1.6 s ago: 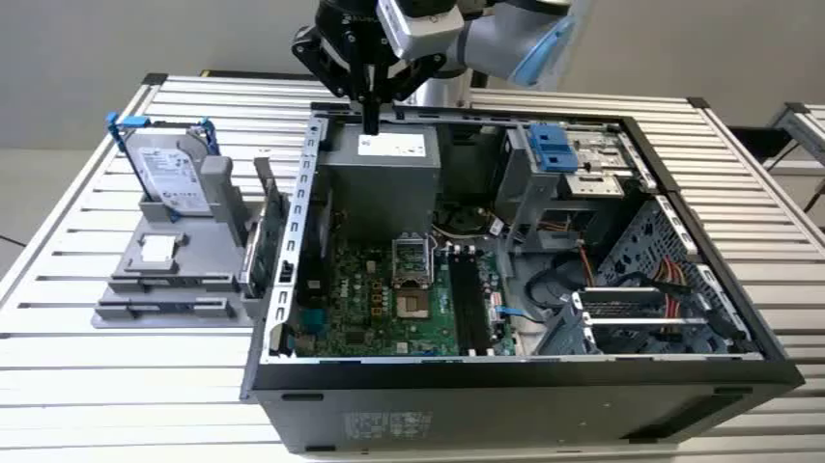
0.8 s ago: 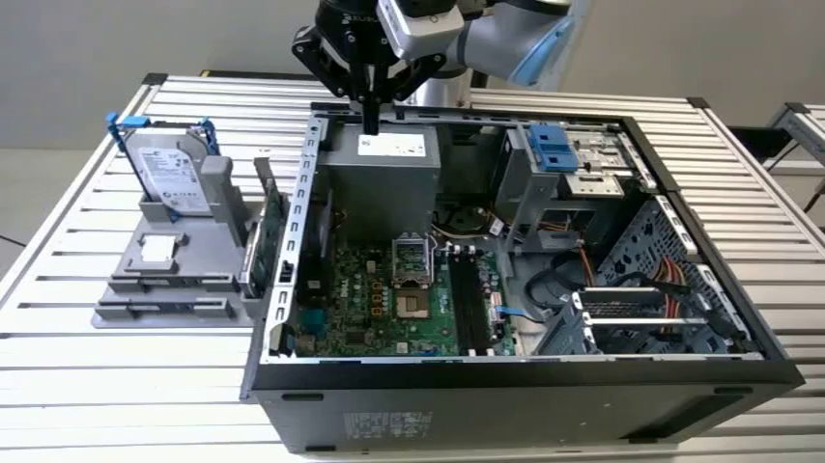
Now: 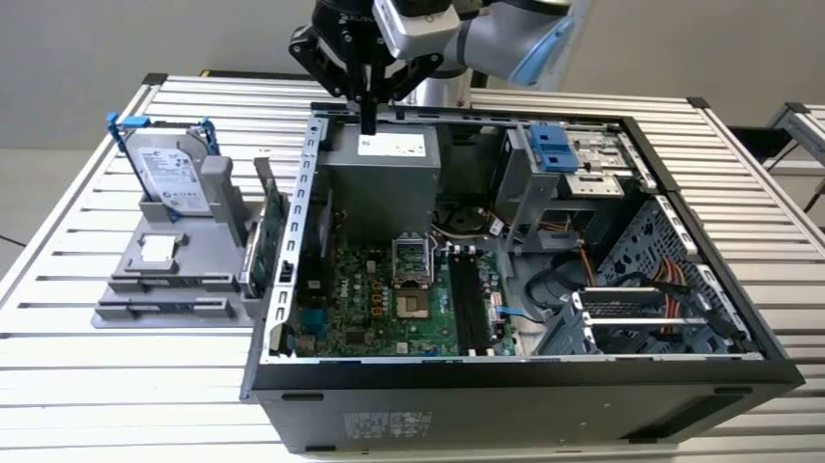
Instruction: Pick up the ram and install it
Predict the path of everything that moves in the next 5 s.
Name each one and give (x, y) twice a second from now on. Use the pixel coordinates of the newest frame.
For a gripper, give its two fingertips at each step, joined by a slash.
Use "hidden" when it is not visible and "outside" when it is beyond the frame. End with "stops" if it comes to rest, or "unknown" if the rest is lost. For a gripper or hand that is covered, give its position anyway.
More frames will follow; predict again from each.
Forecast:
gripper: (371, 129)/(371, 129) (364, 129)/(364, 129) (358, 128)/(358, 128) (351, 128)/(351, 128) (344, 128)/(344, 128) (338, 128)/(338, 128) (332, 128)/(332, 128) (327, 128)/(327, 128) (321, 127)/(321, 127) (315, 127)/(315, 127) (309, 127)/(309, 127)

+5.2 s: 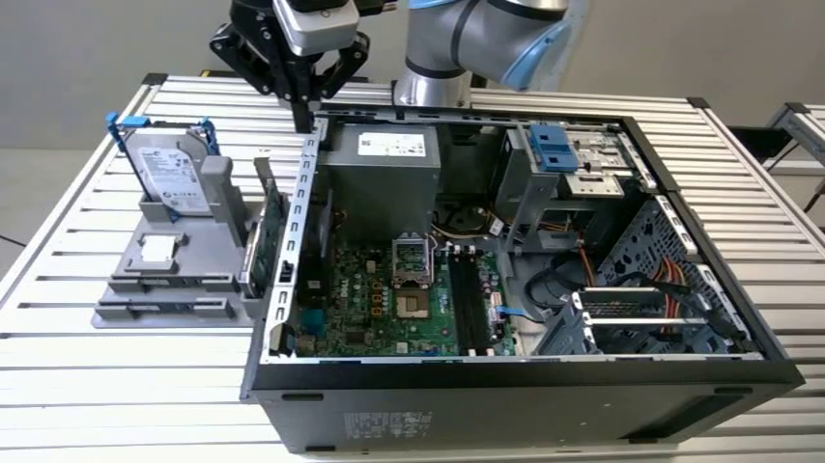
gripper: (307, 127)/(307, 127) (301, 127)/(301, 127) (294, 127)/(294, 127) (287, 126)/(287, 126) (280, 126)/(280, 126) (273, 126)/(273, 126) (266, 126)/(266, 126) (259, 125)/(259, 125) (252, 125)/(252, 125) (245, 125)/(245, 125) (239, 125)/(239, 125)

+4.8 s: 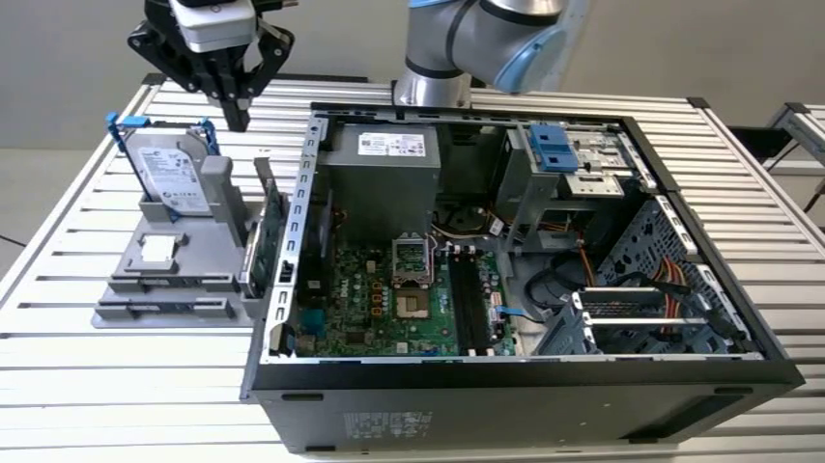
gripper: (241, 125)/(241, 125) (234, 125)/(234, 125) (227, 125)/(227, 125) (218, 124)/(218, 124) (210, 124)/(210, 124) (202, 124)/(202, 124) (194, 124)/(194, 124) (185, 123)/(185, 123) (176, 123)/(176, 123) (167, 123)/(167, 123) (158, 122)/(158, 122)

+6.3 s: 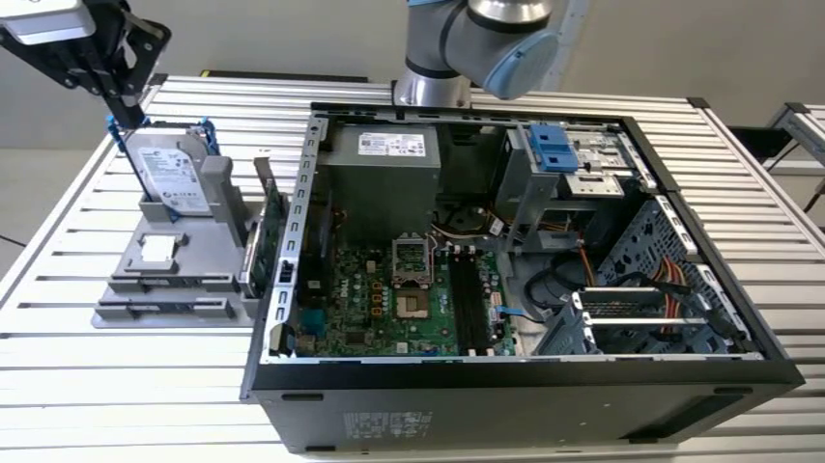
gripper: (135, 122)/(135, 122) (128, 121)/(128, 121) (122, 121)/(122, 121) (122, 121)/(122, 121) (120, 124)/(120, 124) (116, 130)/(116, 130) (112, 135)/(112, 135) (109, 140)/(109, 140) (104, 146)/(104, 146) (100, 153)/(100, 153) (96, 159)/(96, 159)

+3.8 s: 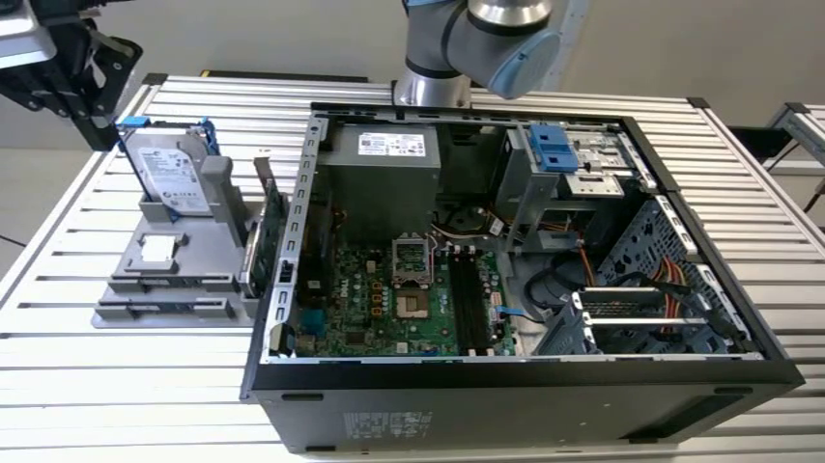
gripper: (106, 143)/(106, 143) (102, 150)/(102, 150) (97, 156)/(97, 156) (93, 162)/(93, 162) (90, 167)/(90, 167) (87, 172)/(87, 172) stops

